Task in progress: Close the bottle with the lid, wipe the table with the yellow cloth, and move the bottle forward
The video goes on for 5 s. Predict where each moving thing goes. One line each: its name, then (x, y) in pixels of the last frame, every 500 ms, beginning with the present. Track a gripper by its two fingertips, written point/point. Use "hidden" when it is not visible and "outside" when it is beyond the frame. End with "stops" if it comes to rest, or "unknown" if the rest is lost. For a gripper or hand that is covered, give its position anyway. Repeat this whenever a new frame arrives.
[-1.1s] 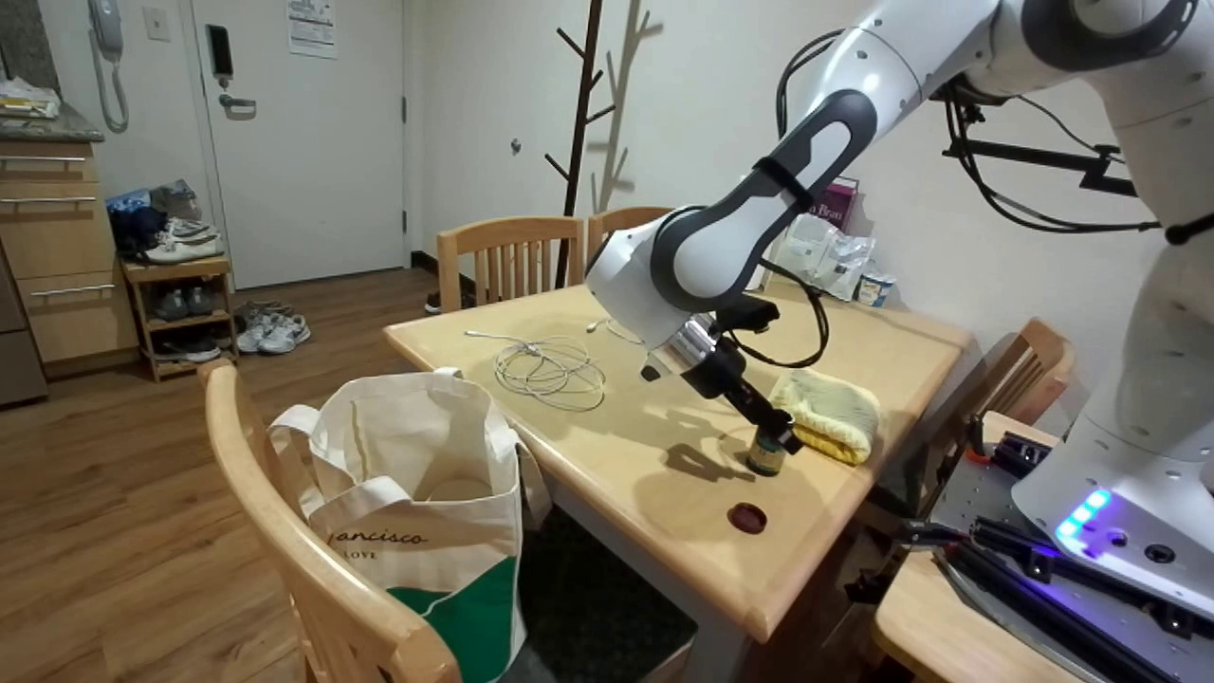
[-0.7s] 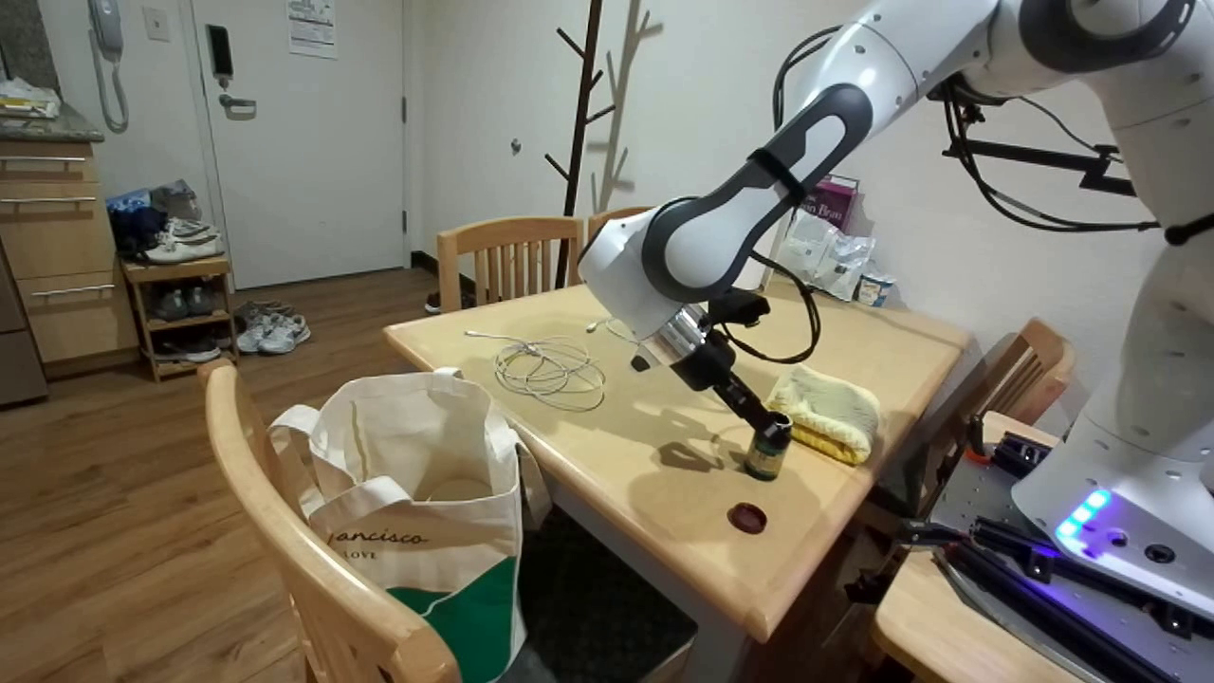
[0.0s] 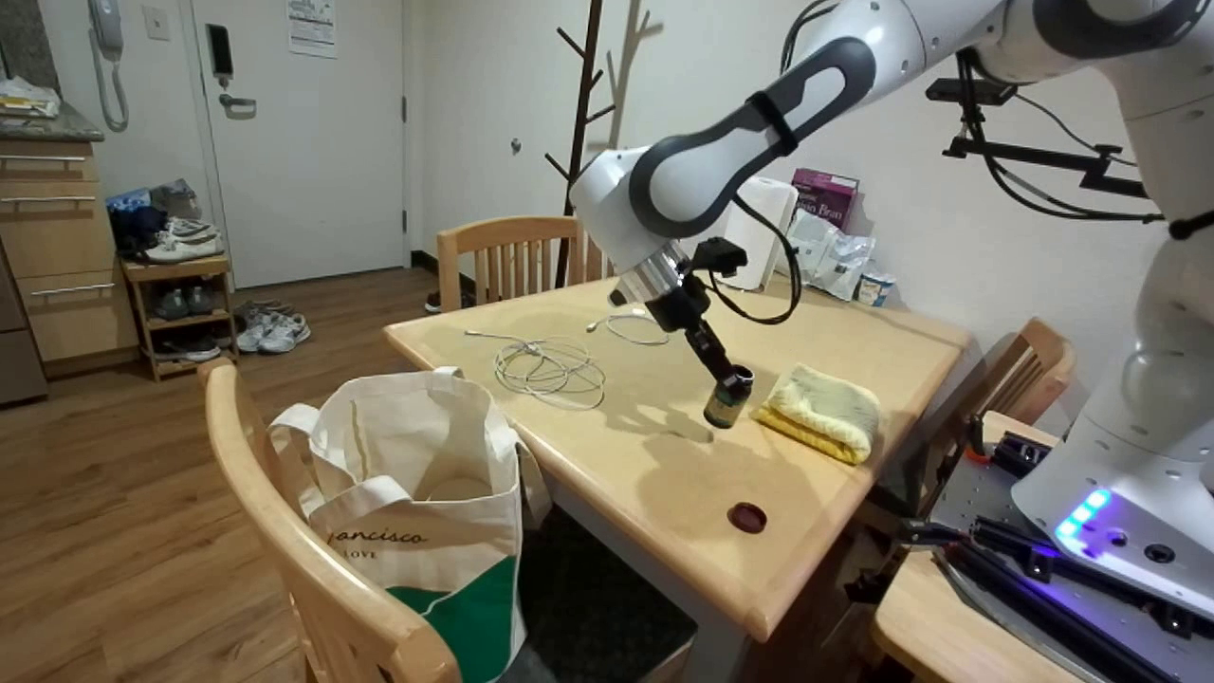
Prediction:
small dark bottle: (726, 398) (695, 350) (679, 364) (670, 359) (683, 343) (666, 341) (651, 340) (653, 326) (657, 317) (672, 309) (675, 333)
gripper: (734, 383)/(742, 397) (703, 334)/(706, 346) (688, 352)/(690, 363) (677, 347)/(679, 357) (699, 324)/(701, 334) (674, 326)/(675, 338) (659, 326)/(661, 339) (655, 309)/(668, 319) (653, 305)/(669, 312) (669, 288)/(686, 296) (675, 288)/(692, 296)

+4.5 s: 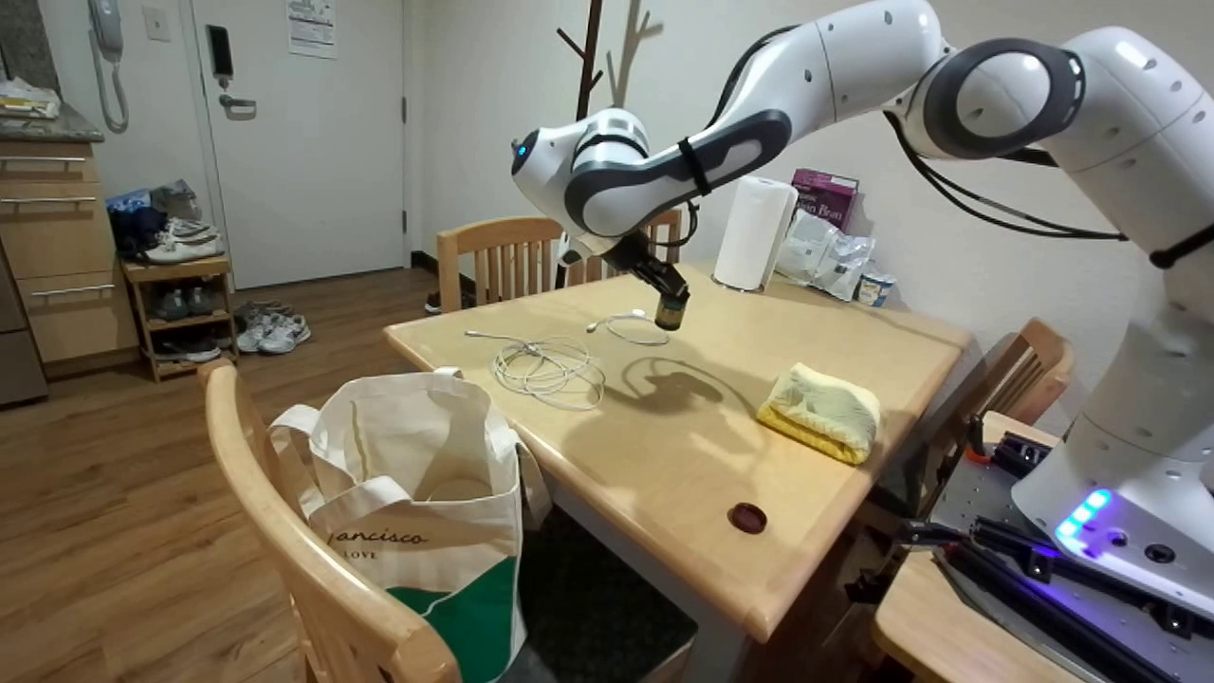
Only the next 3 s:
small dark bottle: (671, 307) (675, 332) (677, 357) (677, 383) stops
gripper: (668, 290)/(685, 298) (675, 286)/(692, 294) (674, 342)/(691, 351) (675, 367)/(692, 379) (658, 358)/(679, 375) (644, 335)/(652, 343) (632, 288)/(628, 296)

